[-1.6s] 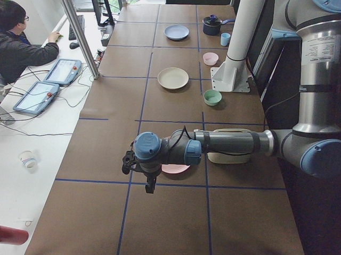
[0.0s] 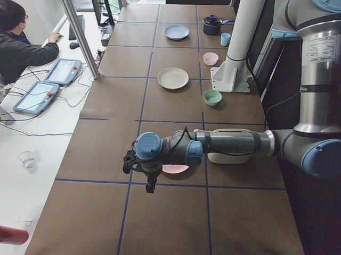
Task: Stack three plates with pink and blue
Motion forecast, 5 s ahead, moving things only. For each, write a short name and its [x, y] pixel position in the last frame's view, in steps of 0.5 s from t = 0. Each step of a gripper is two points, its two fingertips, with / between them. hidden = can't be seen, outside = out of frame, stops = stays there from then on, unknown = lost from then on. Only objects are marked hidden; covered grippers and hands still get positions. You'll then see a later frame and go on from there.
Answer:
pink plate: [174, 155] [174, 155] [174, 155] [174, 155] [174, 155] [174, 153] [173, 148] [170, 137] [161, 110] [161, 90] [168, 79]
robot's left gripper: [153, 186]/[156, 167] [162, 177]/[162, 159] [168, 178]/[168, 162] [171, 181]/[171, 165] [172, 180]/[172, 166] [171, 174]/[171, 169] [173, 167]/[173, 166] [168, 155]/[168, 154] [157, 121]/[157, 120] [168, 97]/[167, 96] [178, 82]/[178, 82]

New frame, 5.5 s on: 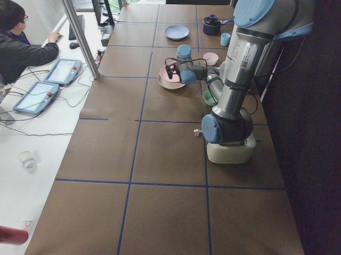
blue plate: [176, 32] [176, 32] [176, 32] [176, 32] [176, 32] [176, 32] [176, 32] [176, 32] [176, 32] [170, 30] [163, 27]
robot's left gripper: [181, 82]/[181, 81] [181, 83]/[181, 82] [181, 84]/[178, 78] [180, 84]/[176, 73] [181, 85]/[177, 74] [183, 94]/[179, 83] [181, 100]/[179, 88] [181, 100]/[178, 89] [181, 101]/[178, 89] [180, 103]/[177, 91] [172, 115]/[171, 102]
robot's right gripper: outside outside [169, 1]/outside [169, 7]/[169, 4] [172, 16]/[172, 13] [173, 22]/[174, 20] [176, 27]/[175, 24] [176, 28]/[176, 26] [176, 28]/[176, 27] [173, 21]/[173, 21] [166, 16]/[166, 16]

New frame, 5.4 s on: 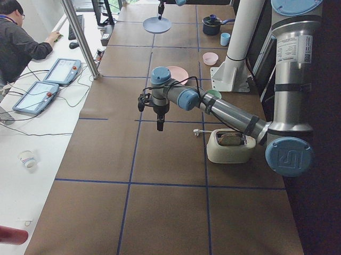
blue plate: [157, 25] [157, 40] [162, 50] [167, 59] [172, 69] [173, 74] [173, 76] stops
robot's left gripper: [162, 129]/[163, 116] [152, 152]/[156, 137] [151, 160]/[155, 144] [151, 162]/[155, 146] [151, 163]/[155, 147] [152, 164]/[156, 147] [152, 164]/[156, 147] [150, 172]/[155, 154] [153, 189]/[157, 170] [159, 193]/[161, 174] [159, 194]/[161, 174]
robot's right gripper: [160, 19]/[160, 19] [160, 35]/[160, 35] [171, 54]/[171, 54] [176, 61]/[176, 61] [176, 61]/[176, 61] [175, 61]/[176, 60] [172, 58]/[174, 55] [166, 44]/[167, 39] [163, 28]/[161, 23] [165, 18]/[162, 13] [168, 8]/[167, 5]

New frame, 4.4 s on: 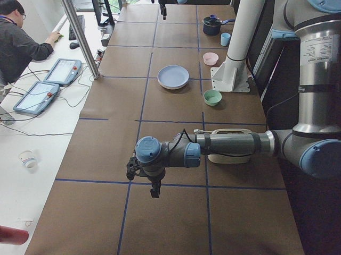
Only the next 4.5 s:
robot's right gripper: [164, 20]/[162, 16] [167, 10]/[166, 7] [170, 8]/[169, 4] [170, 5]/[170, 1] stops

